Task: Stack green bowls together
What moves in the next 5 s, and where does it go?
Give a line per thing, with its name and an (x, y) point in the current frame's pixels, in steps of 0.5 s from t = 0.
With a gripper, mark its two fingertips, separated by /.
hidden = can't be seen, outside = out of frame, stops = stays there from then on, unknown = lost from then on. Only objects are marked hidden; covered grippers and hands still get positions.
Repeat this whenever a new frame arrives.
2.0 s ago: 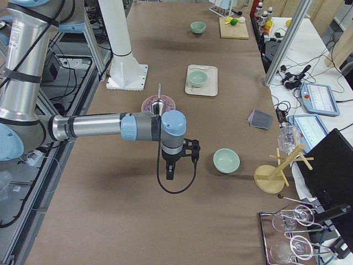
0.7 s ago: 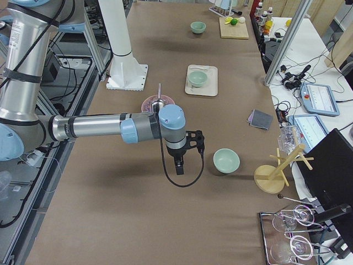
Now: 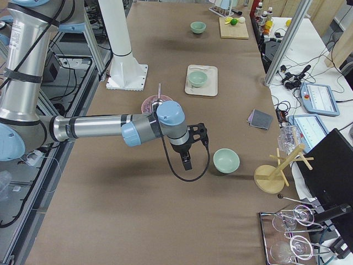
green bowl: (198, 28) (198, 28) (198, 28) (198, 28) (198, 28) (198, 28) (198, 28) (199, 29) (199, 30) (199, 36) (197, 50)
robot's left gripper: outside (205, 1)/(201, 5) (204, 13)/(201, 17) (203, 18)/(201, 23) (202, 22)/(200, 25) (201, 23)/(200, 25) (201, 24)/(201, 24) (201, 23)/(201, 23) (201, 23)/(201, 23) (200, 33)/(200, 33) (198, 46)/(198, 46)
robot's right gripper: (186, 149)/(190, 167) (185, 153)/(189, 171) (184, 155)/(188, 173) (184, 155)/(188, 173) (184, 155)/(188, 173) (184, 156)/(187, 174) (184, 156)/(187, 174) (184, 156)/(187, 174) (183, 159)/(186, 177) stops

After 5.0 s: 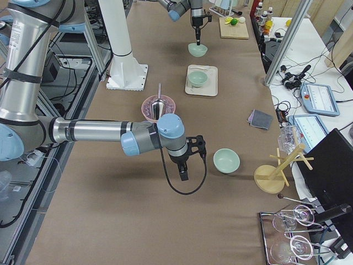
green bowl: (197, 50) (197, 63) (197, 72) (197, 73) (197, 75) (198, 76) stops
robot's left gripper: (198, 46)/(198, 46) (194, 58)/(194, 58) (197, 68)/(197, 68) (197, 70)/(197, 70) stops

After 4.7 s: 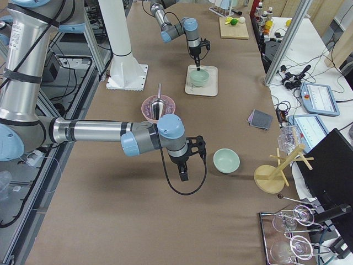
robot's left gripper: (199, 70)/(199, 71) (199, 64)/(200, 69) (200, 42)/(198, 48) (206, 14)/(202, 19) (206, 2)/(201, 6) (203, 1)/(199, 5) stops
robot's right gripper: (183, 159)/(186, 178) (183, 159)/(186, 177) (183, 159)/(186, 177) (183, 159)/(187, 177) (190, 158)/(194, 177) (214, 160)/(217, 177) (222, 157)/(225, 170) (223, 162)/(225, 169) (222, 167)/(223, 173) (222, 169)/(223, 176) (227, 170)/(227, 174)

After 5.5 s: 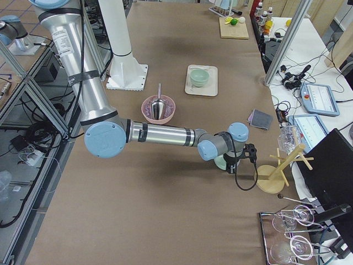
green bowl: (227, 159) (229, 152) (230, 136) (230, 116) (226, 99) (221, 82) (216, 70) (210, 71) (204, 71) (201, 72) (200, 74)
robot's left gripper: outside/(198, 3) outside/(197, 4) outside/(197, 3) outside outside outside stops
robot's right gripper: (228, 169)/(228, 170) (230, 164)/(230, 165) (233, 148)/(233, 148) (230, 121)/(230, 122) (225, 98)/(225, 98) (219, 81)/(219, 82) (212, 75)/(212, 75) (205, 73)/(205, 74) (200, 75)/(200, 76) (198, 77)/(197, 77) (196, 78)/(195, 78)

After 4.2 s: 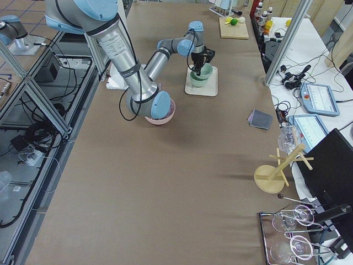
robot's right gripper: (199, 76)/(198, 76) (197, 77)/(197, 77) (195, 79)/(195, 79) (195, 80)/(194, 81) (195, 80)/(195, 81) (198, 75)/(195, 81) (206, 73)/(203, 82) (218, 89)/(217, 100) (215, 128)/(218, 141) (198, 162)/(199, 179) (178, 178)/(177, 197)

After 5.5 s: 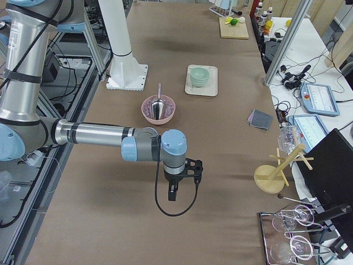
robot's right gripper: (176, 179)/(173, 199) (176, 167)/(174, 186) (175, 165)/(173, 183) stops

